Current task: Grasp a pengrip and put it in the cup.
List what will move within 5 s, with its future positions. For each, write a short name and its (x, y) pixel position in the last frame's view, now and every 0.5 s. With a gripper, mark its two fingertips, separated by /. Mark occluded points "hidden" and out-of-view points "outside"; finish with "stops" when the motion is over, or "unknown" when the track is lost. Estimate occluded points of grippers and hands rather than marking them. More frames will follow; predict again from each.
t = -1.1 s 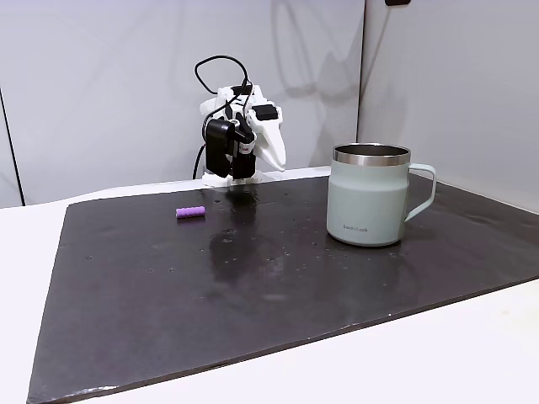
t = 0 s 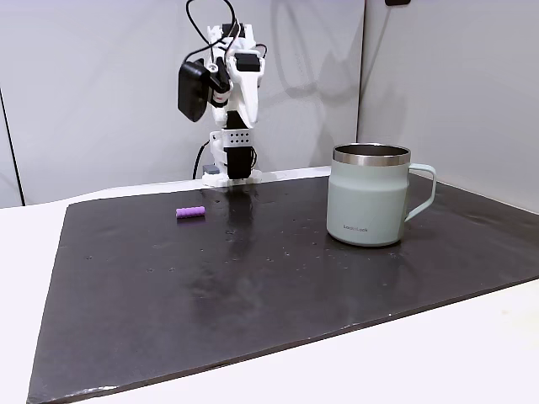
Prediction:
purple pen grip: (190, 212) (190, 212) (190, 212) (190, 212) (190, 212) (190, 212) (193, 201) (204, 141) (230, 95) (286, 80) hidden
white robot gripper: (252, 127)/(249, 125) (210, 142)/(209, 139) (176, 162)/(176, 158) (177, 199)/(176, 191) (188, 219)/(187, 208) (188, 223)/(187, 211) (189, 205)/(189, 199) (199, 145)/(199, 139) (226, 97)/(226, 93) (292, 81)/(286, 81) (340, 84)/(321, 96)

